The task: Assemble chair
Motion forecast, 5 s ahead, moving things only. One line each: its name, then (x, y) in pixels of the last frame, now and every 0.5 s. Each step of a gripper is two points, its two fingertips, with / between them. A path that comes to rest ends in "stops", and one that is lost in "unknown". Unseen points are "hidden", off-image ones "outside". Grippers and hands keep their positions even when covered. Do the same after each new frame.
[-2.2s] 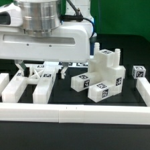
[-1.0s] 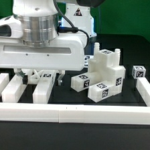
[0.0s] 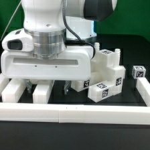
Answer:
white chair backrest: (35, 79) (35, 79) (34, 70) (33, 53) (37, 47) (49, 42) (77, 32) (99, 35) (101, 35) (110, 36) (117, 38)
gripper: (34, 92)/(61, 93) (37, 92)/(49, 92) (38, 85)/(50, 85) (40, 59)/(53, 59) (43, 57)/(56, 57) (47, 48)/(57, 49) (62, 37)/(70, 39) (84, 41)/(92, 44) (91, 39)/(99, 41) (99, 42)/(107, 44) (105, 44)/(114, 47)

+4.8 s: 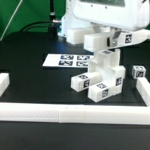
white chair backrest: (115, 36) (118, 39) (118, 40) (118, 40) (120, 40) (120, 40) (118, 43) (115, 47) (112, 52) (110, 55) (109, 58)
white chair seat with legs: (101, 75) (101, 75) (101, 75) (101, 75) (101, 75) (101, 75) (100, 75) (99, 75) (97, 75) (96, 76) (95, 77)
gripper: (101, 42)/(110, 45) (105, 45)/(114, 48) (105, 46)/(114, 49) (106, 47)/(115, 49) (107, 46)/(116, 49) (108, 47)/(117, 49) (105, 47)/(115, 49) (104, 49)/(114, 51) (102, 58)/(112, 61) (100, 64)/(110, 67) (100, 65)/(110, 68)

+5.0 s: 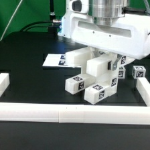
white chair backrest: (109, 58) (107, 58) (106, 58) (106, 58) (106, 58) (106, 58) (106, 58) (106, 58) (106, 58) (106, 58) (109, 59)
white chair seat with legs: (95, 77) (93, 77) (91, 77) (91, 77) (91, 77) (91, 77) (91, 77) (91, 77) (91, 77) (91, 77) (91, 78)
gripper: (100, 65)/(110, 68) (87, 64)/(108, 70) (84, 54)/(107, 60) (93, 30)/(116, 34) (90, 33)/(118, 34) (90, 37)/(119, 36) (79, 37)/(102, 34) (73, 39)/(96, 36) (68, 41)/(89, 37) (71, 49)/(91, 46) (80, 52)/(102, 49)

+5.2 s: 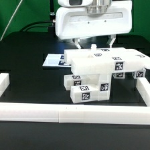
white chair backrest: (110, 60) (112, 64) (114, 66) stops
white chair seat with legs: (92, 79) (93, 83) (95, 85) stops
gripper: (83, 53)/(105, 51) (82, 56)/(105, 53) (82, 58)/(107, 55) (84, 58)/(108, 56) (100, 50)/(124, 49) (114, 52)/(138, 50) (135, 56)/outside (135, 59)/outside (133, 65)/outside (135, 67)/outside (136, 67)/outside

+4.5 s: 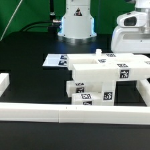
white cube nut with tags: hidden hidden hidden hidden hidden hidden (142, 49) (138, 35) (135, 37) (129, 41) (117, 43)
gripper: (135, 67)/outside (136, 67)/outside (134, 69)/outside (133, 72)/outside (131, 74)/outside (137, 72)/(146, 73) (140, 49)/(149, 49) (133, 39)/(143, 38) (127, 38)/(138, 37) (124, 44)/(137, 43) (111, 46)/(123, 45)

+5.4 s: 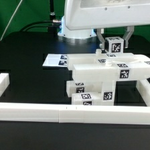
white chair backrest: (115, 67) (115, 67) (116, 67) (116, 67) (110, 68) (108, 68) (108, 68) (107, 69) (106, 69) stops
white chair seat with legs: (95, 86) (95, 86) (96, 86) (94, 85) (86, 84) (84, 84) (84, 84) (83, 84) (82, 85) stops
white cube nut with tags: (114, 45) (111, 50) (111, 52) (110, 53) (98, 55) (95, 55) (95, 55) (94, 56) (92, 56) stops
gripper: (108, 48)/(120, 47) (103, 53)/(115, 52) (103, 55)/(115, 54) (104, 57)/(116, 56) (90, 58)/(102, 57) (88, 58)/(100, 57) (88, 58)/(100, 57) (88, 58)/(101, 58) (86, 58)/(98, 59) (86, 58)/(98, 60) (78, 59)/(108, 62)

